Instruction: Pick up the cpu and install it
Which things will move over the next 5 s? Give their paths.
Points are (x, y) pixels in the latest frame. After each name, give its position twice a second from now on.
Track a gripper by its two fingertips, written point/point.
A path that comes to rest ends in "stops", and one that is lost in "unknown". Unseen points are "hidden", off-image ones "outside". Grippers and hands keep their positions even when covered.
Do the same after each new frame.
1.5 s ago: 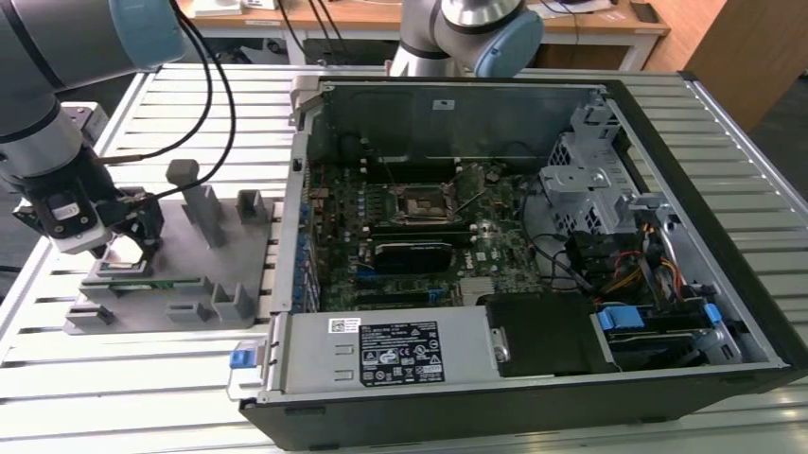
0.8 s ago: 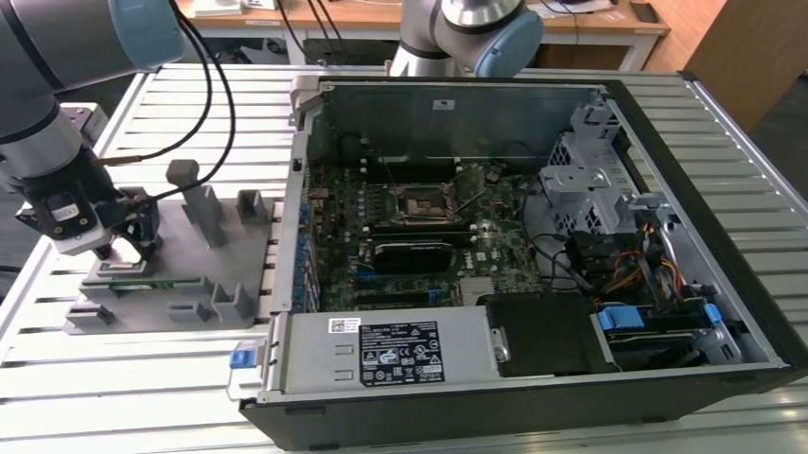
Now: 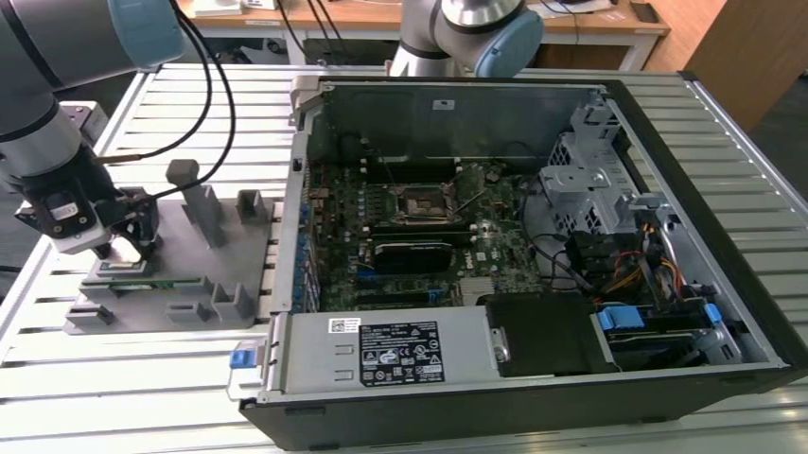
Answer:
square silver CPU: (124, 251) (124, 251) (124, 251) (124, 251) (124, 251) (121, 248) (116, 243) (113, 239) (111, 237) (109, 235) (105, 230)
gripper: (147, 256)/(111, 256) (148, 256)/(112, 257) (150, 256)/(108, 257) (150, 256)/(109, 257) (147, 256)/(112, 257) (144, 252)/(108, 253) (139, 245)/(102, 246) (139, 244)/(101, 245) (137, 243)/(100, 243) (135, 239)/(97, 240) (132, 236)/(94, 236)

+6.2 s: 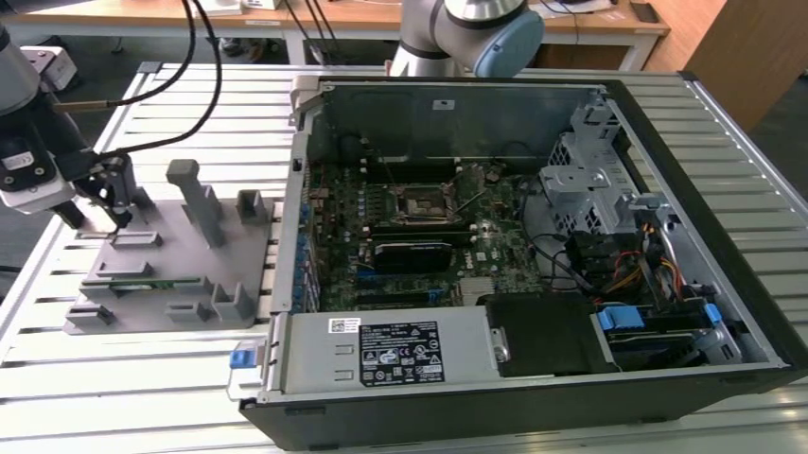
square silver CPU: (97, 221) (93, 216) (89, 210) (83, 203) (78, 196) (72, 189) (60, 174) (48, 158) (37, 143) (25, 127) (18, 117)
gripper: (125, 226)/(86, 227) (122, 222)/(82, 222) (118, 216)/(77, 217) (114, 210)/(73, 211) (110, 204)/(68, 205) (104, 195)/(61, 196) (95, 183)/(51, 183) (86, 169)/(40, 169) (76, 153)/(28, 153) (66, 137)/(16, 136) (55, 121)/(4, 120)

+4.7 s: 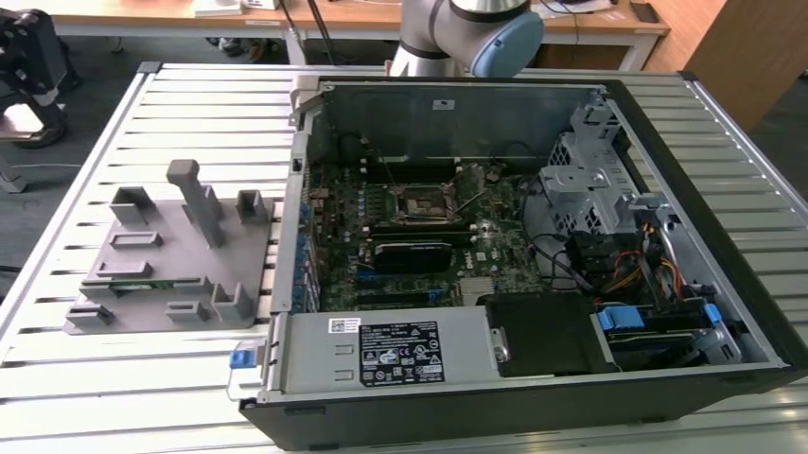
square silver CPU: (20, 121) (17, 114) (17, 108) (34, 108) (52, 108) (69, 108) (86, 108) (103, 108) (120, 108) (138, 107) (153, 107)
gripper: (61, 130)/(11, 130) (54, 118)/(2, 117) (60, 117)/(8, 116) (75, 117)/(24, 116) (93, 117)/(42, 116) (110, 117)/(60, 116) (128, 117)/(78, 116) (144, 117)/(94, 116) (161, 117)/(111, 116) (176, 117)/(126, 116) (192, 117)/(143, 116)

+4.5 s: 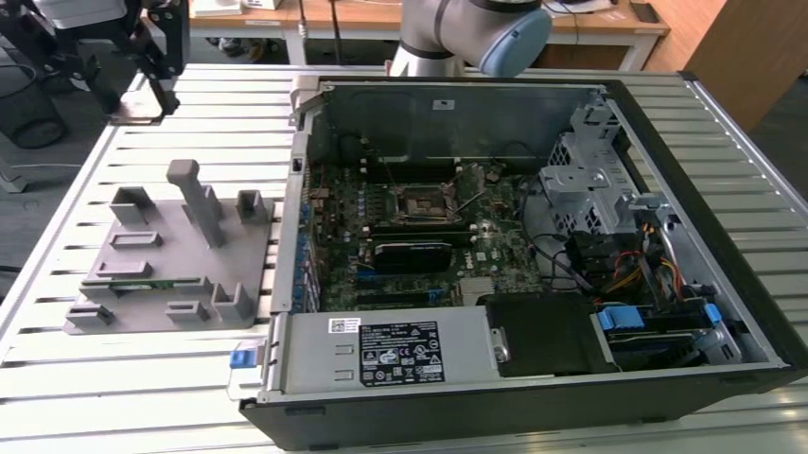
square silver CPU: (138, 107) (153, 107) (169, 107) (186, 106) (203, 105) (218, 103) (232, 102) (244, 101) (266, 100) (289, 100) (311, 99)
gripper: (176, 117)/(126, 116) (192, 117)/(143, 116) (206, 116)/(157, 116) (222, 116)/(174, 115) (238, 114)/(190, 114) (252, 112)/(205, 112) (265, 112)/(219, 111) (275, 111)/(229, 110) (301, 110)/(255, 109) (318, 110)/(273, 109) (338, 109)/(294, 109)

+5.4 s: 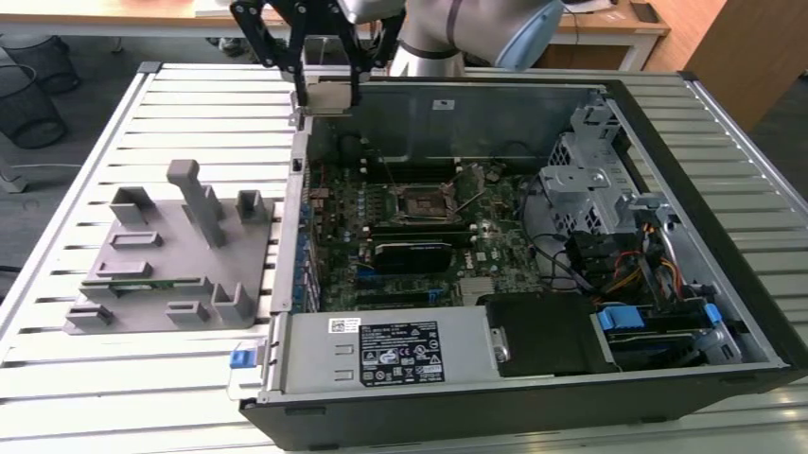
square silver CPU: (328, 98) (346, 98) (364, 97) (384, 95) (406, 94) (428, 94) (444, 94) stops
gripper: (355, 109)/(310, 109) (371, 108)/(328, 108) (387, 107)/(344, 107) (408, 105)/(366, 105) (428, 105)/(386, 105) (449, 105)/(408, 105) (466, 105)/(425, 105) stops

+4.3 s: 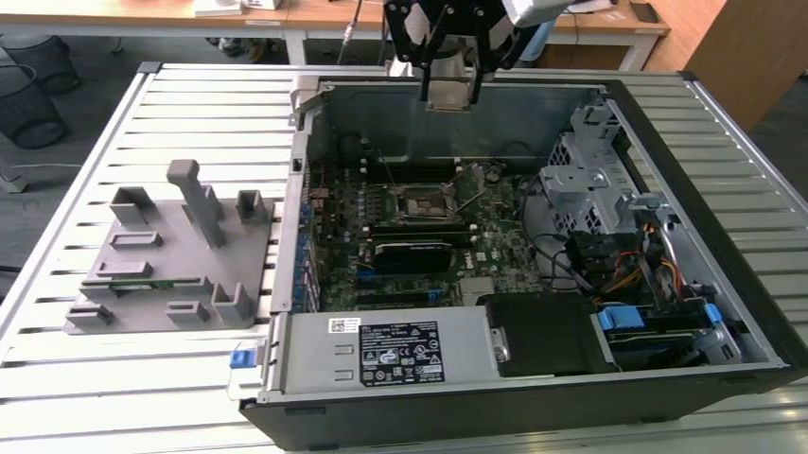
gripper: (468, 107)/(427, 104) (468, 109)/(427, 104) (469, 111)/(428, 104) (469, 113)/(429, 104) (469, 115)/(430, 103) (468, 117)/(431, 103) (468, 119)/(432, 104) (467, 122)/(433, 104) (466, 124)/(435, 105) stops

